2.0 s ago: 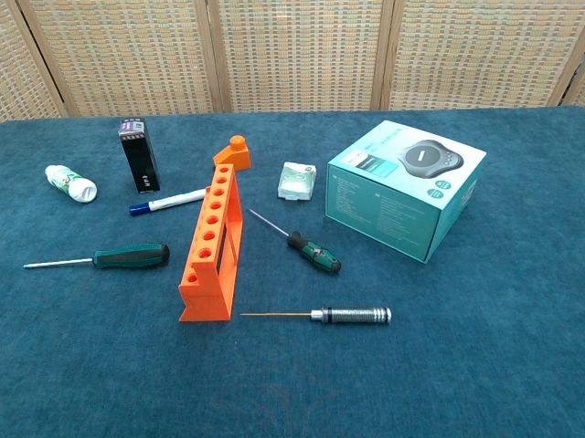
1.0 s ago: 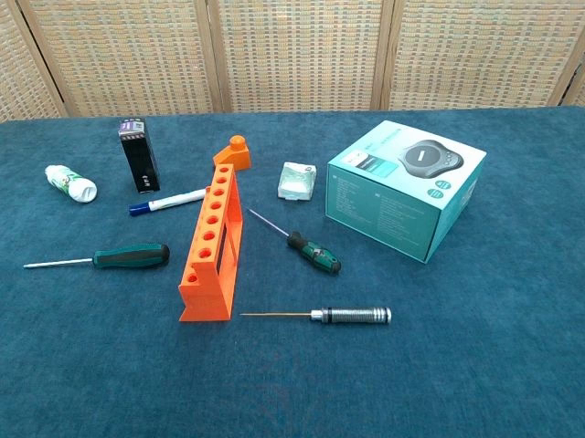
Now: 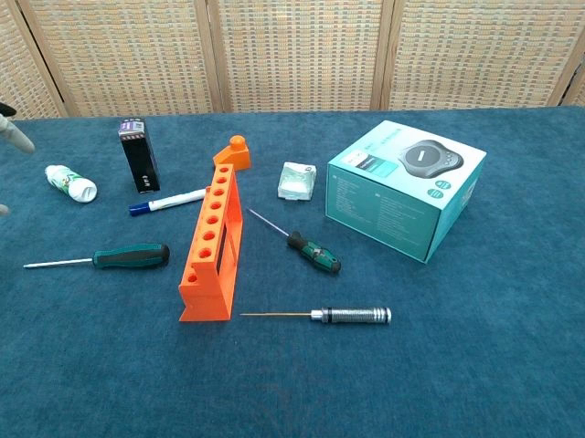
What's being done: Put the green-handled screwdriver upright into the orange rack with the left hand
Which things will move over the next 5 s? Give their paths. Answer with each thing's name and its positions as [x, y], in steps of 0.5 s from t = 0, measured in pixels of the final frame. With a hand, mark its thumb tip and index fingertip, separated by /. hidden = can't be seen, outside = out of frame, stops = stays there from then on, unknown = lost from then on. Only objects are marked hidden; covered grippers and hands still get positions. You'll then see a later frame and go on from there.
large green and black screwdriver: [117, 257] [117, 257] [117, 257] [117, 257] [116, 257] [114, 244] [114, 185] [124, 95] [176, 78] [207, 81] [197, 88]
left robot hand: [7, 211]/[32, 151] [94, 244]/[112, 200] [112, 266]/[126, 229] [127, 266]/[141, 230] [138, 269]/[147, 239] [135, 251]/[138, 227] [124, 182]/[121, 152] [127, 77]/[115, 46] [181, 57]/[168, 30] [212, 60]/[197, 35] [202, 68]/[189, 41]

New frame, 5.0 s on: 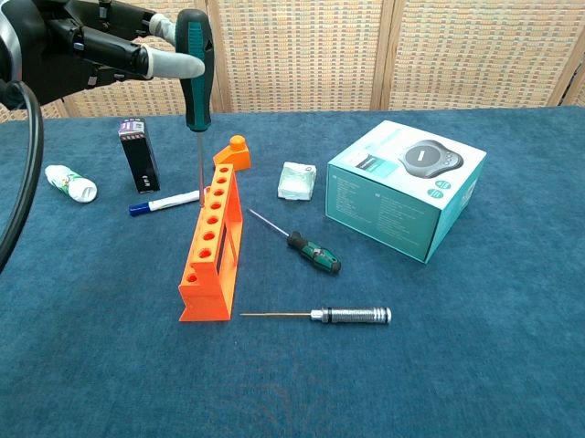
large green and black screwdriver: [197, 88] [198, 79] [204, 89] [203, 118] [201, 143] [202, 166] [205, 185] [207, 188] [210, 187] [212, 190] [211, 191]
orange rack with holes: [213, 248] [213, 248] [213, 248] [213, 249] [213, 251] [213, 254] [212, 258] stops
left robot hand: [202, 68]/[189, 41] [201, 58]/[187, 33] [208, 69]/[196, 42] [206, 101]/[193, 72] [202, 128]/[190, 99] [201, 152]/[190, 124] [204, 173]/[192, 143] [205, 174]/[195, 143] [203, 168]/[196, 133] [203, 158]/[204, 112] [182, 120]/[195, 74]

